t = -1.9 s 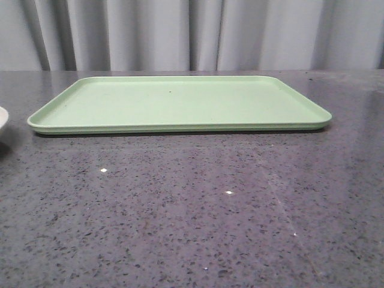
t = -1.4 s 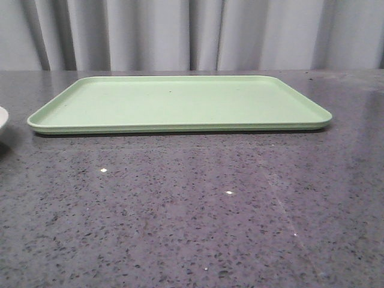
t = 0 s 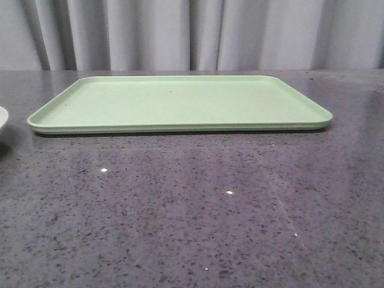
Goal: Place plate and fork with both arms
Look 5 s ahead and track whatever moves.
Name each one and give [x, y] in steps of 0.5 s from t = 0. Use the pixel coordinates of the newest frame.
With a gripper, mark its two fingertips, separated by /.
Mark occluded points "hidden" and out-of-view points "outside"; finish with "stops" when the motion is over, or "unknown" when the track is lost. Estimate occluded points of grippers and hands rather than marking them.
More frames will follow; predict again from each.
pale pink plate: [3, 119] [3, 119] [3, 119] [3, 119] [3, 119] [3, 118] [3, 114] [14, 85] [75, 56] [158, 70] [160, 82]
yellow fork: hidden hidden hidden hidden hidden hidden hidden hidden [84, 58] [184, 71] [185, 81]
light blue spoon: hidden hidden hidden hidden hidden hidden hidden hidden [55, 50] [154, 69] [156, 80]
robot's left gripper: outside outside outside outside outside outside outside outside outside [98, 71]/[99, 70] [100, 81]/[103, 79]

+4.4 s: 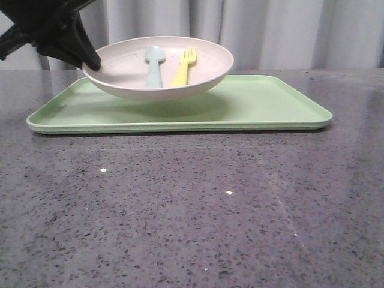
pale pink plate: [158, 68] [160, 80] [162, 92] stops
yellow fork: [184, 68] [184, 79] [185, 90] [185, 92] [185, 92] [185, 92] [185, 92] [185, 92] [186, 93] [186, 93] [206, 51]
light blue spoon: [154, 67] [155, 78] [156, 89] stops
robot's left gripper: [90, 65]/[92, 64] [101, 81]/[102, 80] [93, 84]/[108, 76] [54, 31]/[71, 24] outside outside stops
robot's right gripper: outside outside outside outside outside outside [182, 27]/[212, 29] [174, 75]/[201, 75] [172, 94]/[199, 93] [180, 95]/[190, 95] [194, 47]/[204, 47]

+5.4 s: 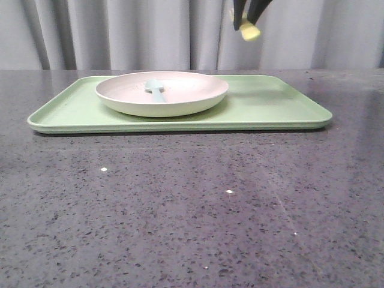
yellow fork: [247, 28] [260, 77] [266, 100] stops
robot's right gripper: [240, 26]/[250, 27] [252, 74]/[262, 74] [247, 83]/[264, 82] [252, 59]/[271, 59] [288, 33]/[311, 34] [374, 20]/outside outside stops

